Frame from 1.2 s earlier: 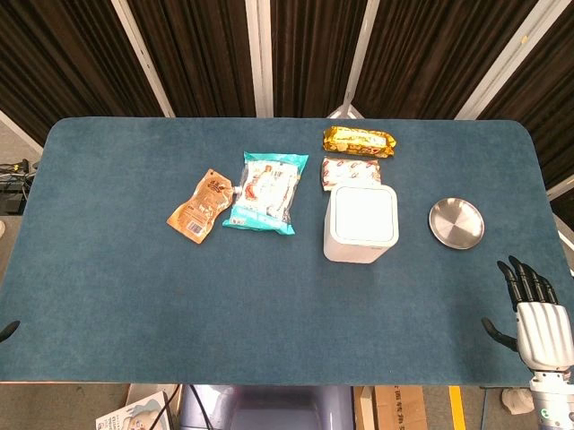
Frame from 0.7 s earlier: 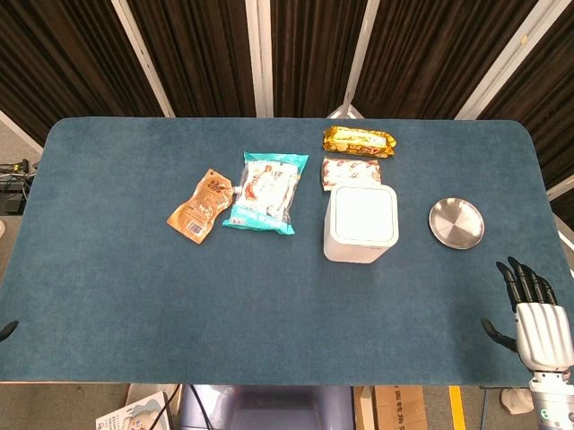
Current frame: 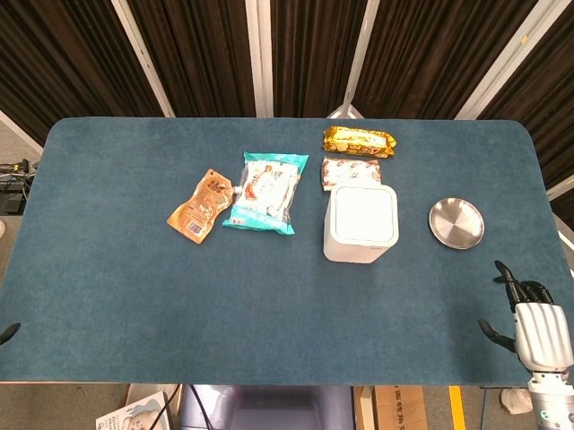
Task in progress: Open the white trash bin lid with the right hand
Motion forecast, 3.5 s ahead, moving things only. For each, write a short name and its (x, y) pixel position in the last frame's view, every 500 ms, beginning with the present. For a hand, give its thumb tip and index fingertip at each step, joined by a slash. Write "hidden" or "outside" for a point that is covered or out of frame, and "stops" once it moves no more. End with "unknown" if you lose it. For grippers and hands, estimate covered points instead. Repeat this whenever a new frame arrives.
white trash bin lid: (364, 213) (364, 213) (364, 213) (364, 214) (364, 215) (365, 210) (370, 191) (369, 184)
right robot hand: (480, 321)/(497, 262) (457, 278)/(446, 235) (406, 261)/(386, 222) (374, 261)/(354, 229) (375, 263)/(357, 234) (386, 257)/(372, 223) (405, 251)/(400, 197) (459, 297)/(473, 236)

